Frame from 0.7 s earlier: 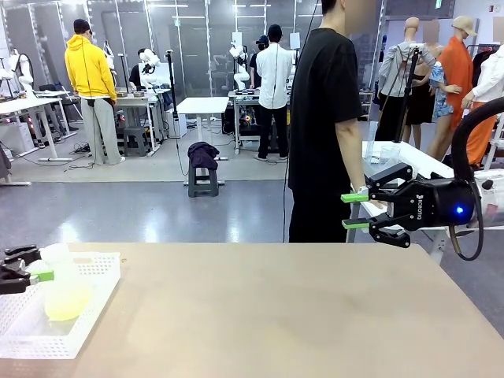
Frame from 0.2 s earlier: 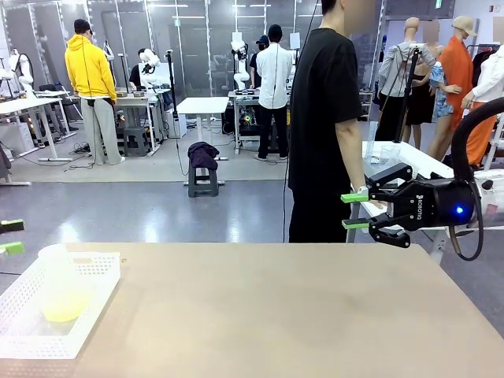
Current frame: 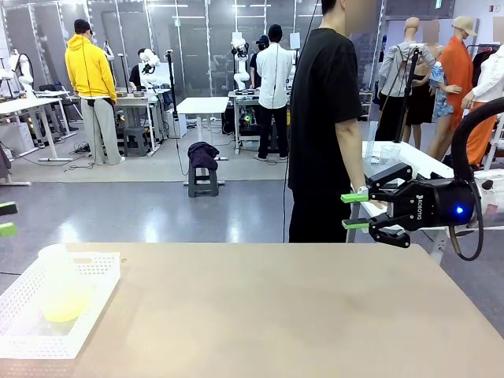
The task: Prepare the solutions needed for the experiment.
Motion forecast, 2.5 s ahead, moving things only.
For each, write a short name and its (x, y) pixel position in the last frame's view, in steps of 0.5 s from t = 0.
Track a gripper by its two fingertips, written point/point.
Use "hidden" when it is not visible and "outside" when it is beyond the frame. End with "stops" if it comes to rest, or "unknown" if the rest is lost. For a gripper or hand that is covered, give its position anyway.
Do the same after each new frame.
robot's left gripper: (17, 231)/(19, 210) (22, 232)/(43, 229) (25, 253)/(54, 257) (18, 240)/(52, 267) (25, 221)/(52, 260) (25, 221)/(52, 260)

